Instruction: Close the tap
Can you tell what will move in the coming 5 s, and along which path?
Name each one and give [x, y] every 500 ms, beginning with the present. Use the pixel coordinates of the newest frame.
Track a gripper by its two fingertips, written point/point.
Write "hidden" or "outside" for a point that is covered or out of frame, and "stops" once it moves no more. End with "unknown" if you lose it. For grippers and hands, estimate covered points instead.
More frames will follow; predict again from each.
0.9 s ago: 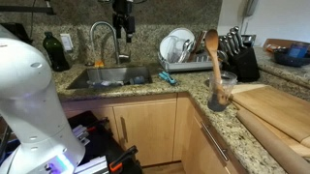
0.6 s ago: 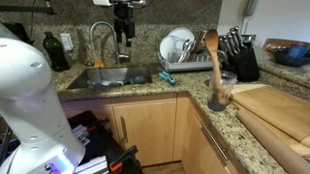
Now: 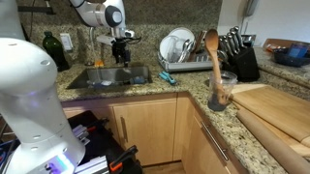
black robot gripper: [117, 63]/[126, 66] [119, 63]/[128, 66] [123, 60]/[132, 63] [125, 59]/[134, 61] [128, 57]/[136, 59] [130, 56]/[138, 58] [131, 56]/[138, 58] [132, 56]/[138, 58] [132, 56]/[136, 57] [130, 55]/[133, 56] [128, 52]/[132, 53]

